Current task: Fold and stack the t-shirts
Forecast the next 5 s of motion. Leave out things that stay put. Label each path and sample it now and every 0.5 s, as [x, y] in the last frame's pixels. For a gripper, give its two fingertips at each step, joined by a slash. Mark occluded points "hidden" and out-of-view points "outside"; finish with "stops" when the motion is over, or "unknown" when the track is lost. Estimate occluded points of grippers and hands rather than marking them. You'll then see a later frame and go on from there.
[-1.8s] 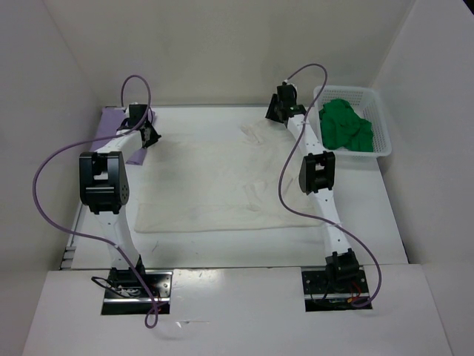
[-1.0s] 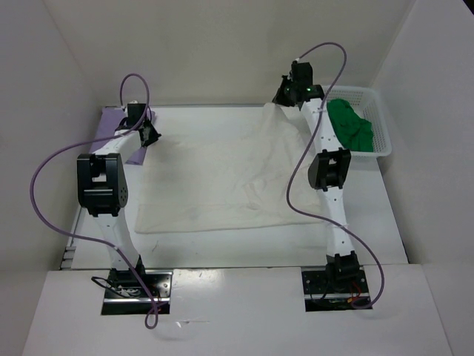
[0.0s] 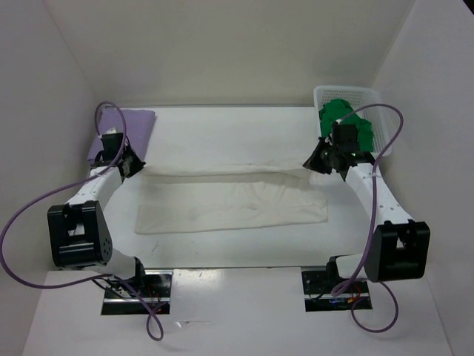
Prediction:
robot's left gripper: [141, 166]/[141, 166] [143, 179]/[143, 179] [134, 177]/[137, 173] [152, 188]/[155, 185] [153, 191]/[156, 188] [152, 190]/[154, 187] [153, 189]/[155, 187] [154, 190]/[156, 187] [153, 186]/[155, 184] [155, 187]/[157, 185] [154, 179]/[156, 177]
robot's right gripper: [305, 165]/[305, 165] [309, 187]/[309, 187] [296, 185]/[296, 185] [277, 171]/[285, 174] [270, 174]/[278, 176] [272, 179]/[274, 180] [269, 182]/[275, 183] [269, 178]/[275, 179] [273, 180]/[273, 180] [265, 198]/[265, 198] [261, 202]/[265, 203]

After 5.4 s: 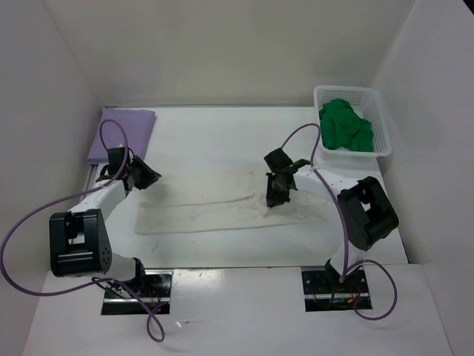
robot's left gripper: [157, 177]/[159, 175] [159, 173]/[161, 171] [176, 172]/[178, 170] [176, 176]/[179, 174] [176, 178]/[179, 176] [176, 174]/[179, 173] [179, 168]/[182, 166] [183, 184]/[186, 181] [161, 185]/[164, 182] [161, 178]/[164, 175] [163, 173]/[166, 170]
robot's right gripper: [269, 205]/[269, 205] [258, 208]/[260, 208] [263, 207]/[266, 207] [259, 218]/[266, 218] [263, 215]/[263, 215] [252, 219]/[253, 219] [256, 204]/[256, 204] [279, 206]/[279, 206] [287, 206]/[287, 206] [289, 221]/[289, 221] [283, 195]/[283, 196]

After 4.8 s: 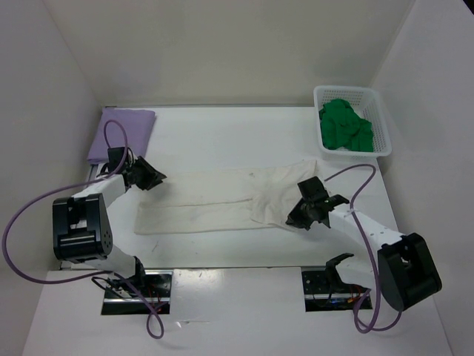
white t-shirt: [232, 199] [231, 196] [217, 187] [205, 179] [207, 175] [209, 174] [216, 181] [227, 188] [230, 189] [223, 180] [215, 175]
robot's left gripper: [162, 180]/[165, 176] [176, 168]/[179, 165] [188, 159]/[191, 157] [188, 163]/[191, 161] [186, 165]/[188, 163] [185, 162]/[187, 161] [192, 152]/[197, 150] [217, 139]/[226, 136] [235, 134]/[236, 134] [228, 126]/[228, 126] [186, 131]/[195, 125]
robot's right gripper: [287, 222]/[287, 222] [278, 187]/[278, 187] [259, 160]/[259, 160] [228, 121]/[228, 121] [216, 185]/[216, 185] [201, 207]/[210, 210] [215, 212]/[215, 212] [252, 222]/[255, 223] [256, 214]/[261, 216] [262, 187]/[270, 191] [264, 162]/[271, 166]

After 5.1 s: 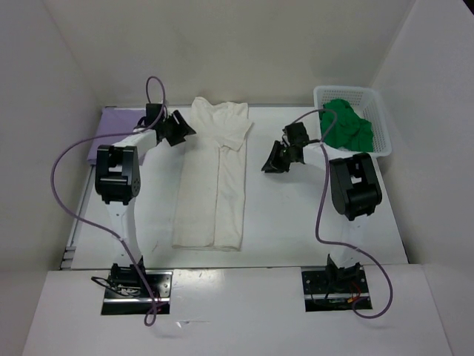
white t-shirt: [213, 175] [213, 175] [213, 175] [217, 175] [222, 174] [223, 175] [225, 176] [226, 176] [226, 170] [226, 163] [226, 157]
robot's left gripper: [185, 139]/[195, 132] [175, 178]/[177, 176] [173, 209]/[181, 202] [172, 222]/[187, 209] [182, 222]/[189, 217] [190, 242]/[198, 237] [190, 252]/[199, 246] [195, 250]/[199, 248] [198, 249]/[198, 249] [197, 222]/[197, 222] [193, 175]/[193, 175]
robot's right gripper: [263, 170]/[265, 171] [242, 209]/[251, 212] [245, 210]/[245, 210] [242, 204]/[250, 207] [251, 198]/[251, 198] [259, 204]/[267, 208] [263, 240]/[270, 244] [260, 243]/[267, 247] [261, 246]/[261, 246] [263, 221]/[263, 221] [259, 168]/[259, 168]

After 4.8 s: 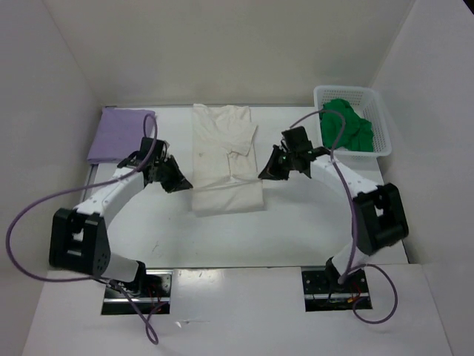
white t-shirt: [226, 159] [226, 153] [226, 153] [226, 153] [225, 154] [224, 154] [224, 154] [225, 159] [227, 168] [229, 172] [229, 160]
robot's left gripper: [191, 187]/[191, 187] [192, 161]/[192, 161] [183, 153]/[192, 146] [204, 188]/[207, 186] [197, 199]/[203, 196] [187, 205]/[195, 199] [193, 202]/[197, 199] [195, 201]/[195, 201] [193, 223]/[193, 223] [195, 160]/[195, 160] [191, 142]/[195, 139]
robot's right gripper: [261, 177]/[261, 177] [256, 157]/[256, 157] [254, 153]/[261, 156] [248, 177]/[248, 177] [253, 194]/[254, 194] [257, 194]/[264, 197] [255, 199]/[259, 201] [256, 199]/[256, 199] [264, 223]/[264, 223] [260, 151]/[260, 151] [254, 137]/[255, 138]

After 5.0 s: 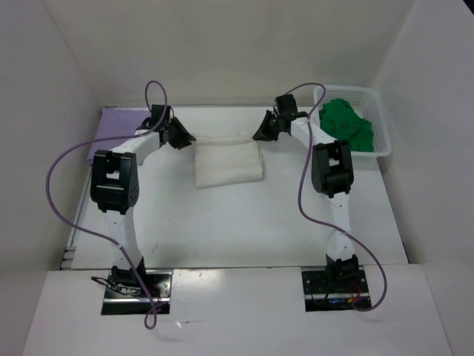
white t-shirt: [229, 160] [229, 160] [229, 160] [229, 160] [229, 160] [242, 154] [185, 142] [124, 130] stops
robot's left gripper: [191, 142]/[195, 139] [195, 135]/[201, 129] [202, 134]/[208, 129] [186, 145]/[197, 136] [197, 159]/[208, 152] [227, 144]/[227, 144] [133, 102]/[140, 92] [126, 163]/[135, 145] [184, 188]/[200, 179] [211, 192]/[228, 189] [216, 192]/[231, 190]
robot's right gripper: [254, 137]/[255, 138] [254, 131]/[254, 131] [237, 140]/[237, 140] [233, 128]/[238, 130] [256, 128]/[265, 131] [274, 162]/[283, 166] [275, 171]/[284, 176] [273, 173]/[281, 177] [288, 150]/[289, 151] [329, 113]/[329, 113] [330, 123]/[333, 132]

